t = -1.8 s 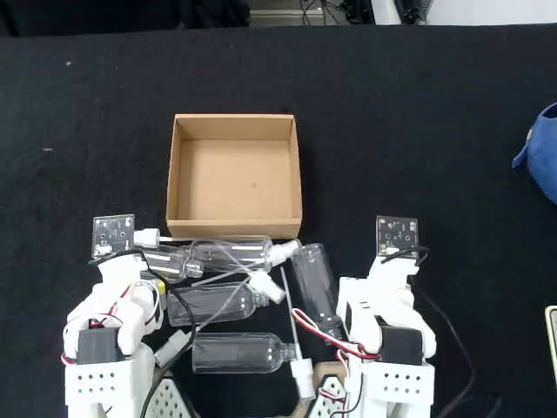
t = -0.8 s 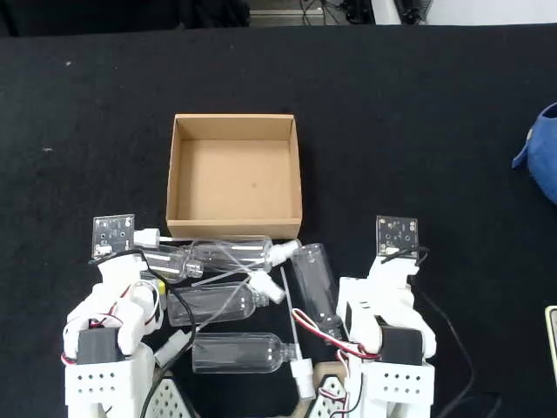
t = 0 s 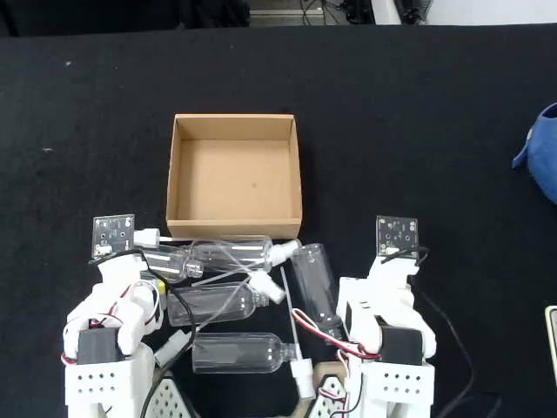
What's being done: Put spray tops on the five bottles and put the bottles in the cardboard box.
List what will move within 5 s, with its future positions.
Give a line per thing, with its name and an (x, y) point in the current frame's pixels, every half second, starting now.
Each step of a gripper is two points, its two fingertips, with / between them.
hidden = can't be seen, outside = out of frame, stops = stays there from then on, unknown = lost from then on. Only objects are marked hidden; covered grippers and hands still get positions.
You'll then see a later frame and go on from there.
clear plastic bottle: (157, 262) (146, 262) (143, 263) (143, 263) (143, 263) (143, 263) (143, 263) (144, 264) (147, 264) (146, 275) (77, 270)
left gripper: (142, 280)/(155, 282) (121, 277)/(134, 280) (113, 282)/(126, 290) (116, 279)/(130, 298) (121, 274)/(136, 305) (126, 268)/(143, 311) (132, 250)/(152, 294) (138, 246)/(154, 292) (136, 249)/(148, 287) (129, 260)/(140, 292) (66, 259)/(78, 286)

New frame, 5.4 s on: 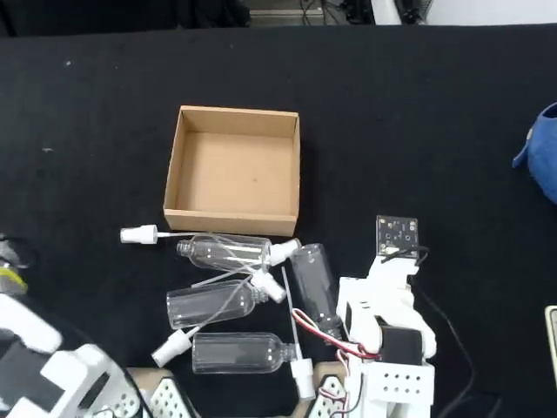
clear plastic bottle: (3, 259) (3, 261) hidden hidden (49, 216) (52, 226) (57, 243) stops
left gripper: (0, 251)/(13, 274) (0, 253)/(21, 275) (0, 248)/(9, 264) (0, 237)/(8, 250) (9, 204)/(30, 199) (18, 202)/(45, 183) (22, 226)/(49, 202) stops
right gripper: (370, 283)/(383, 283) (370, 283)/(383, 283) (370, 283)/(383, 283) (368, 253)/(380, 253) (376, 212)/(387, 211) (349, 192)/(360, 191) (293, 180)/(305, 180) (297, 199)/(308, 198) (300, 213)/(311, 211) (299, 211)/(311, 208) (307, 197)/(319, 195)

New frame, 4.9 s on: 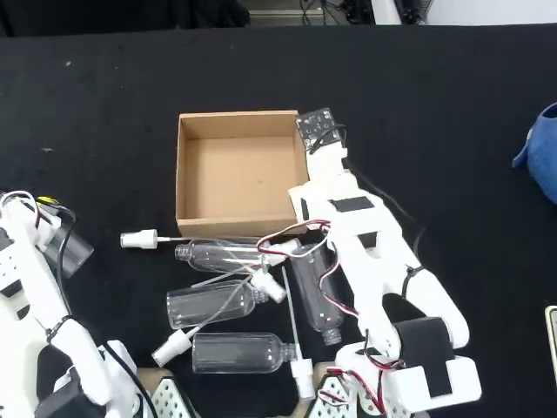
clear plastic bottle: (57, 243) (57, 243) (57, 243) (17, 261) (6, 268) (4, 270) (3, 271) (3, 271) (40, 252) (77, 232) (112, 215)
white spray top: (151, 239) (151, 239) (151, 239) (151, 239) hidden hidden hidden hidden hidden hidden (292, 101)
clear plastic bottle: (225, 256) (225, 256) (225, 256) hidden hidden (225, 256) (225, 256) (214, 258) stops
left gripper: (22, 226)/(50, 203) (22, 226)/(50, 203) (22, 226)/(50, 203) outside outside outside outside outside outside outside (86, 199)/(133, 190)
right gripper: (305, 202)/(317, 199) (314, 179)/(327, 175) (279, 218)/(294, 207) (186, 226)/(201, 207) (146, 236)/(159, 213) (131, 244)/(142, 221) (133, 249)/(144, 226) (130, 243)/(137, 228) (180, 190)/(195, 176) (231, 137)/(254, 124) (268, 92)/(299, 80)

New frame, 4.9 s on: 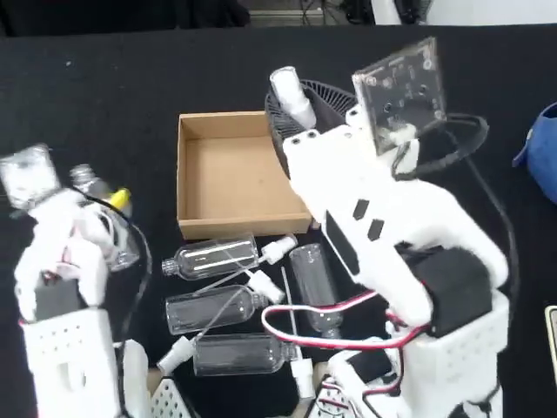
clear plastic bottle: (107, 217) (132, 210) (158, 203) (179, 197) (192, 192) (205, 187) stops
white spray top: (295, 103) (279, 94) (263, 85) (252, 84) (250, 94) (247, 104) (236, 105) (225, 106) (218, 102) (230, 78) (224, 73)
left gripper: (80, 200)/(127, 190) (109, 193)/(157, 189) (137, 185)/(186, 189) (160, 177)/(209, 186) (173, 169)/(223, 181) (187, 160)/(238, 177) stops
right gripper: (272, 94)/(301, 82) (255, 82)/(289, 71) (239, 71)/(277, 60) (228, 69)/(269, 59) (222, 82)/(268, 70) (217, 96)/(266, 81) (209, 95)/(252, 82) (201, 95)/(238, 83) (196, 89)/(230, 78) (205, 63)/(247, 50) (199, 56)/(237, 45)

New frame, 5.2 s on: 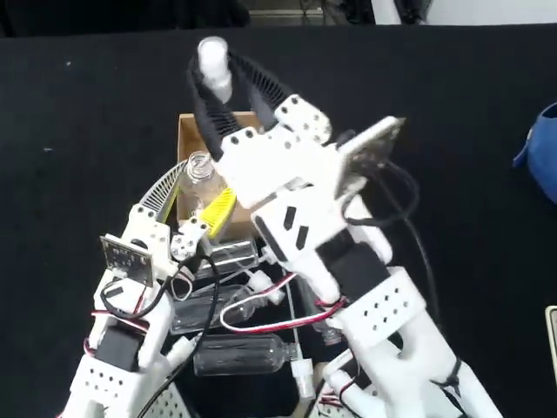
clear plastic bottle: (205, 186) (205, 186) (205, 186) (205, 186) (200, 186) (172, 174) (145, 146) (164, 128) (191, 130) (194, 133) (198, 138)
white spray top: (216, 76) (212, 100) (208, 125) (205, 145) (199, 154) (166, 149) (134, 126) (155, 96) (182, 92) (189, 95) (199, 104)
left gripper: (187, 160)/(238, 177) (187, 160)/(238, 175) (187, 160)/(239, 174) (187, 160)/(239, 173) (182, 159)/(235, 171) (149, 150)/(207, 156) (117, 125)/(180, 124) (140, 105)/(196, 106) (171, 106)/(219, 109) (176, 111)/(221, 114) (184, 112)/(227, 118)
right gripper: (193, 59)/(226, 50) (194, 93)/(232, 76) (194, 127)/(237, 103) (223, 127)/(258, 105) (297, 124)/(323, 115) (362, 149)/(389, 150) (354, 164)/(380, 165) (351, 166)/(376, 167) stops

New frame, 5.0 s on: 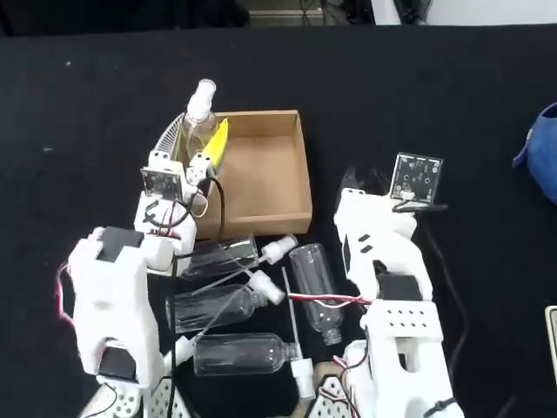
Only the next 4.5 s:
clear plastic bottle: (198, 138) (200, 136) (202, 134) (206, 135) (206, 125) (201, 115) (192, 113) hidden hidden hidden
white spray top: (199, 104) (202, 102) (205, 99) (235, 106) (238, 94) (220, 78) (201, 74) hidden hidden hidden
left gripper: (184, 112)/(227, 118) (187, 111)/(228, 118) (189, 111)/(229, 117) (192, 111)/(245, 122) (193, 109)/(240, 118) (187, 100)/(227, 105) (175, 101)/(214, 100) (120, 129)/(146, 119) (53, 163)/(65, 144) (0, 190)/(0, 164)

